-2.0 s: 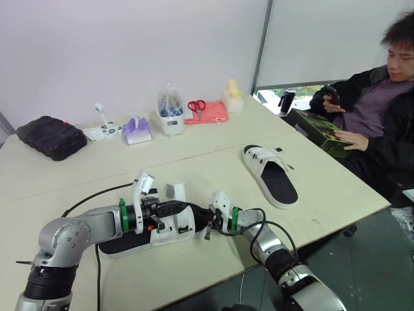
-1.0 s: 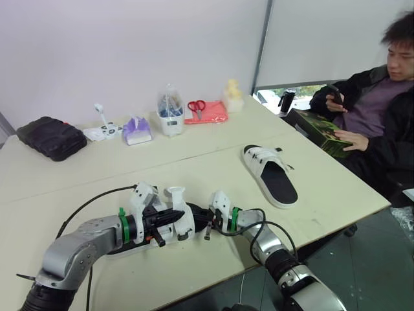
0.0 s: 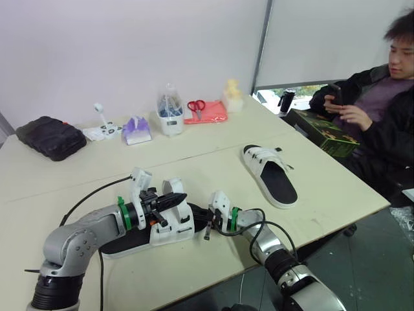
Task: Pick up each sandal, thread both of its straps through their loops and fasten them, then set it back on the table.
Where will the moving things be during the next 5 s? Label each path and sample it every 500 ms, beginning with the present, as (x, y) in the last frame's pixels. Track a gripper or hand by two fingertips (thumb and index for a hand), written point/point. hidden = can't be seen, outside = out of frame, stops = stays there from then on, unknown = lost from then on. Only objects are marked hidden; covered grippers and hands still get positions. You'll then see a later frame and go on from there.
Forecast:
left gripper: (186, 194)/(187, 196) (184, 203)/(184, 205) (184, 209)/(185, 211) (187, 213)/(187, 216) (186, 215)/(190, 220) (176, 227)/(187, 243) (170, 246)/(185, 273) (184, 247)/(199, 275) (192, 269)/(195, 277) (199, 243)/(200, 246) (194, 221)/(198, 228)
hand on the left: (334, 98)/(342, 105) (338, 106)/(342, 102) (336, 102)/(343, 106) (338, 104)/(345, 104) (340, 105)/(346, 103) (343, 103)/(348, 96) (351, 85)/(355, 75) (358, 61)/(370, 52) (356, 58)/(374, 49) (355, 55)/(373, 49) (355, 51)/(374, 46)
hand on the right: (346, 111)/(339, 107) (345, 99)/(338, 96) (345, 105)/(338, 104) (346, 104)/(341, 102) (348, 103)/(342, 101) (351, 98)/(343, 94) (364, 82)/(357, 72) (382, 65)/(383, 49) (385, 64)/(387, 47) (386, 62)/(388, 45) (387, 59)/(389, 42)

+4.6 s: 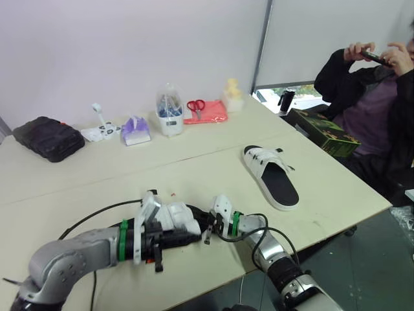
white sandal with black insole: (154, 232) (154, 232) (154, 232) (154, 232) (154, 232) (154, 232) (155, 231) (158, 229) (162, 225) (165, 222) (167, 219)
left gripper: (201, 235)/(201, 238) (193, 218)/(197, 225) (185, 200)/(194, 212) (181, 188)/(190, 201) (189, 187)/(190, 189) (186, 181)/(187, 183) (174, 182)/(178, 186) (162, 171)/(174, 179) (152, 189)/(168, 198) (159, 204)/(174, 212) (177, 205)/(188, 210)
right gripper: (191, 213)/(192, 218) (191, 213)/(192, 218) (191, 213)/(192, 218) (191, 213)/(191, 218) (190, 213)/(191, 218) (190, 213)/(190, 218) (191, 212)/(191, 217) (195, 210)/(196, 216) (227, 207)/(227, 210) (250, 205)/(250, 206) (256, 204)/(255, 206)
hand on the left: (355, 54)/(373, 49) (355, 50)/(374, 45) (356, 46)/(375, 42) (356, 43)/(376, 39) (354, 50)/(370, 42) (350, 75)/(357, 65) (349, 99)/(353, 92) (354, 101)/(363, 97) (359, 99)/(370, 94) (351, 100)/(361, 94) (334, 105)/(342, 99)
hand on the right: (386, 62)/(388, 45) (387, 58)/(390, 41) (388, 54)/(391, 37) (389, 51)/(392, 34) (388, 55)/(387, 40) (376, 77)/(368, 63) (353, 104)/(342, 91) (335, 113)/(324, 114) (336, 115)/(325, 124) (336, 114)/(327, 125) (327, 115)/(321, 126)

